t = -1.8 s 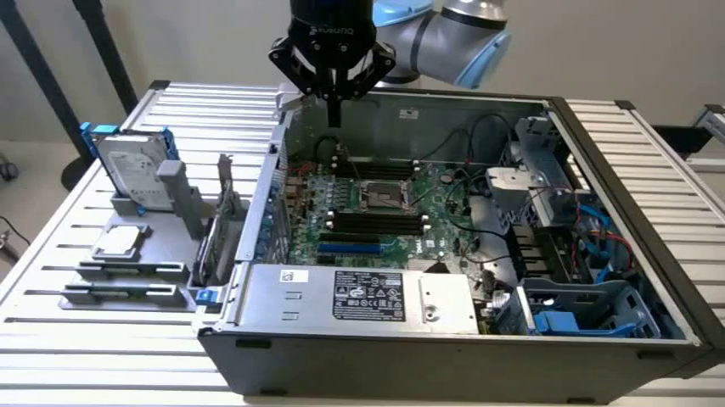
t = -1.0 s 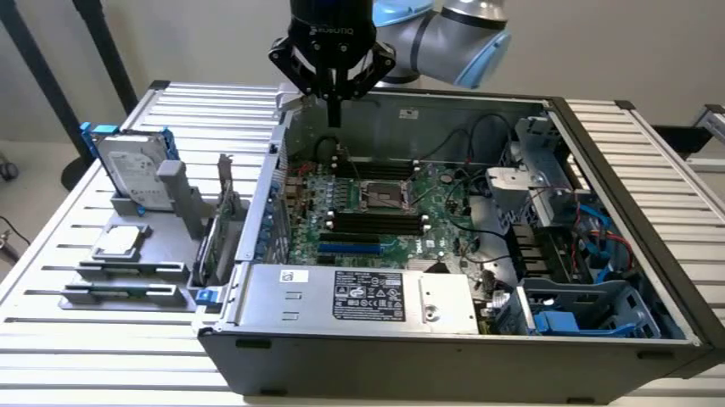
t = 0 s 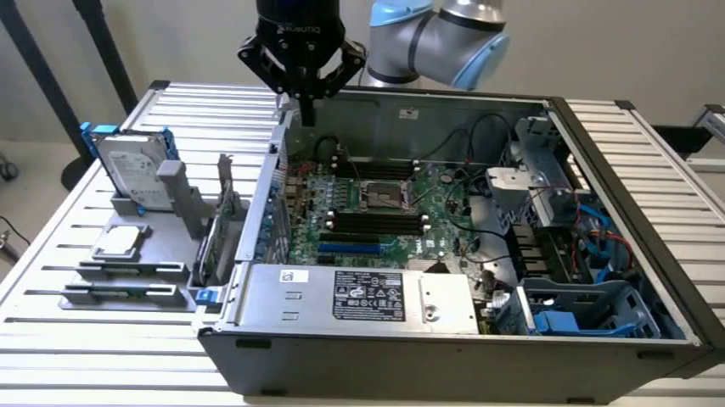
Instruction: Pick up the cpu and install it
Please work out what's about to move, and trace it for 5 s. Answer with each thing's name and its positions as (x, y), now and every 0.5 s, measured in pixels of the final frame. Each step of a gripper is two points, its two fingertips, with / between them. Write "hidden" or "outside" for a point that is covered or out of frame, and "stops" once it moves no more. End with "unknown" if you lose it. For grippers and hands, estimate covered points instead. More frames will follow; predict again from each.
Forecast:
gripper: (308, 123)/(307, 123) (289, 122)/(288, 122) (269, 122)/(268, 122) (250, 121)/(249, 121) (230, 121)/(230, 121) (211, 122)/(210, 122) (192, 124)/(192, 124) (174, 129)/(174, 128) (157, 133)/(156, 132) (139, 136)/(138, 136) (122, 139)/(121, 139)

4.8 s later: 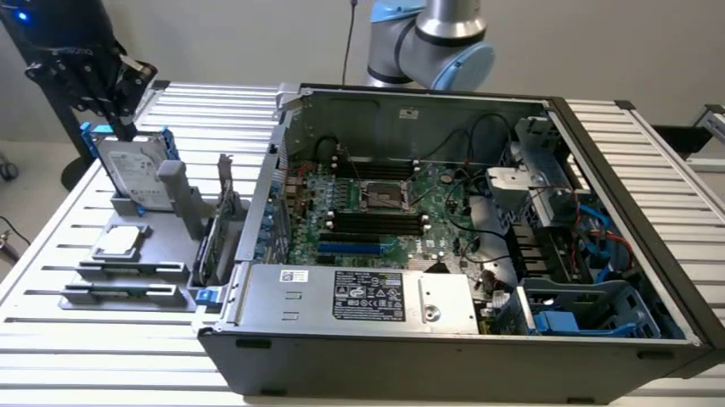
gripper: (129, 138)/(128, 138) (111, 141)/(111, 141) (93, 144)/(93, 144) (83, 146)/(82, 146) (83, 146)/(82, 146) (83, 146)/(82, 146) (86, 146)/(80, 146) (94, 146)/(71, 145) (100, 149)/(59, 146) (101, 154)/(53, 151) (102, 159)/(55, 156)

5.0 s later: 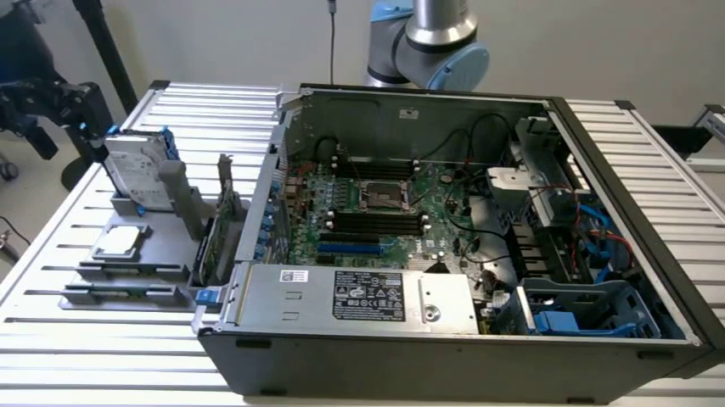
gripper: (102, 159)/(55, 156) (105, 165)/(57, 162) (106, 172)/(59, 170) (108, 178)/(61, 176) (113, 183)/(67, 181) (118, 188)/(72, 186) (122, 193)/(76, 191) (125, 198)/(79, 195) (127, 202)/(83, 200) (130, 206)/(86, 204) (132, 211)/(89, 209)

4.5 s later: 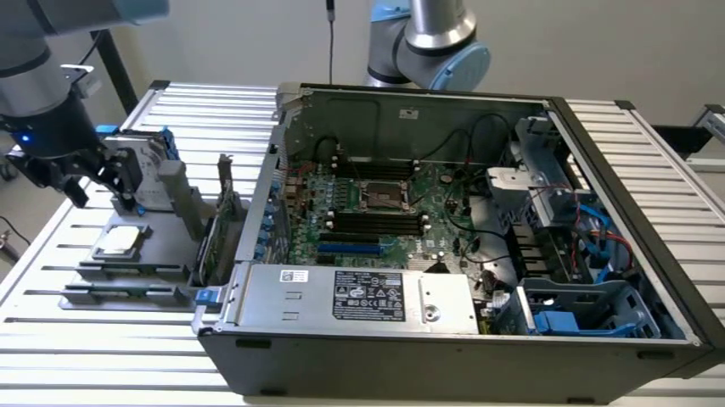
gripper: (130, 206)/(86, 204) (132, 211)/(89, 209) (134, 215)/(90, 214) (133, 220)/(89, 219) (134, 225)/(90, 223) (136, 228)/(92, 226) (138, 231)/(94, 230) (140, 234)/(97, 233) stops

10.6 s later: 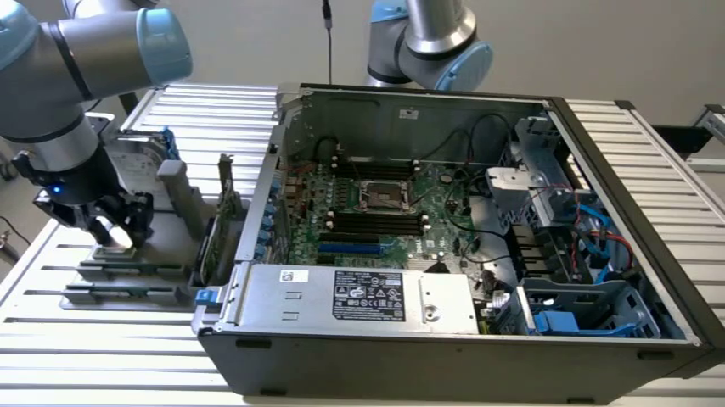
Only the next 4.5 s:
silver square CPU: (119, 239) (114, 230) (108, 222) (103, 214) (102, 204) (108, 192) (114, 180) (120, 168) (130, 157) (142, 148)
gripper: (139, 242)/(107, 241) (136, 238)/(104, 237) (131, 230)/(98, 228) (124, 220)/(90, 218) (120, 209)/(85, 207) (121, 198)/(84, 196) (128, 186)/(91, 183) (140, 172)/(101, 170) (151, 159)/(111, 156) (165, 151)/(124, 148)

